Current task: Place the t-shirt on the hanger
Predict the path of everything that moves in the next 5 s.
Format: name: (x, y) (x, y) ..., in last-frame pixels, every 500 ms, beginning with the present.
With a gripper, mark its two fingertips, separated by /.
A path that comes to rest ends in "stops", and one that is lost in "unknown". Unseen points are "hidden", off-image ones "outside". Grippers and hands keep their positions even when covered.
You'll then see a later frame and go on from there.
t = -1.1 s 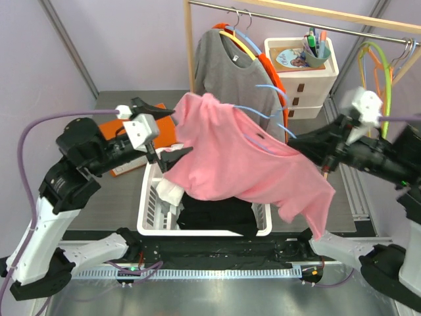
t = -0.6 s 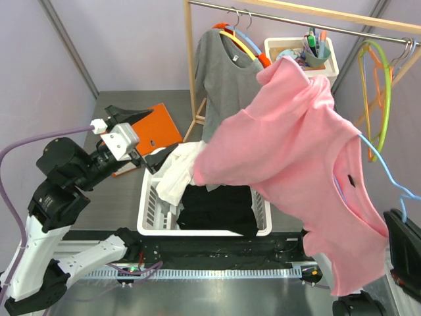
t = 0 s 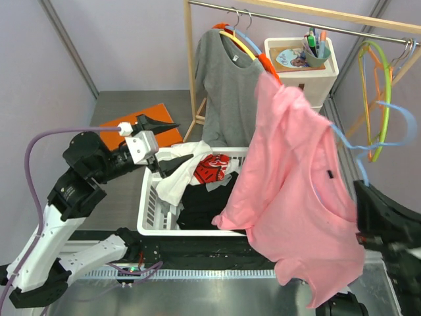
pink t-shirt: (299, 194) (276, 220) (276, 224) (278, 215) (327, 183) (358, 138) (373, 139) (332, 178) (323, 160) (313, 143) (303, 137)
light blue wire hanger: (350, 155) (282, 185) (276, 191) (291, 182) (368, 165) hidden (407, 115) (353, 117) (345, 100) (321, 78) (293, 71)
robot's left gripper: (182, 125)/(195, 153) (193, 142)/(197, 168) (203, 157)/(204, 167) (181, 146)/(182, 148) (180, 136)/(189, 163) (183, 135)/(192, 163) (186, 139)/(193, 166) (185, 142)/(193, 169) stops
robot's right gripper: (362, 174)/(363, 174) (307, 190)/(308, 190) (303, 195)/(303, 195) (309, 190)/(309, 190) (388, 201)/(389, 201) outside outside (370, 126)/(371, 126) (359, 104)/(359, 104) (338, 81)/(339, 80) (316, 71)/(316, 71)

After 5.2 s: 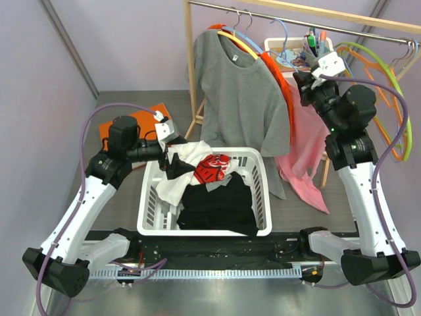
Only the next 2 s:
pink t-shirt: (299, 135) (294, 119) (291, 120) (289, 125) (287, 127)
light blue wire hanger: (283, 68) (287, 59) (283, 60) (280, 64) (279, 67)
robot's left gripper: (187, 142)/(195, 167) (186, 143)/(194, 168) (185, 144)/(193, 169) (181, 147)/(190, 171) (161, 145)/(179, 159)
robot's right gripper: (297, 72)/(298, 72) (302, 62)/(303, 62) (297, 63)/(298, 63) (290, 65)/(293, 63) (298, 78)/(335, 64)

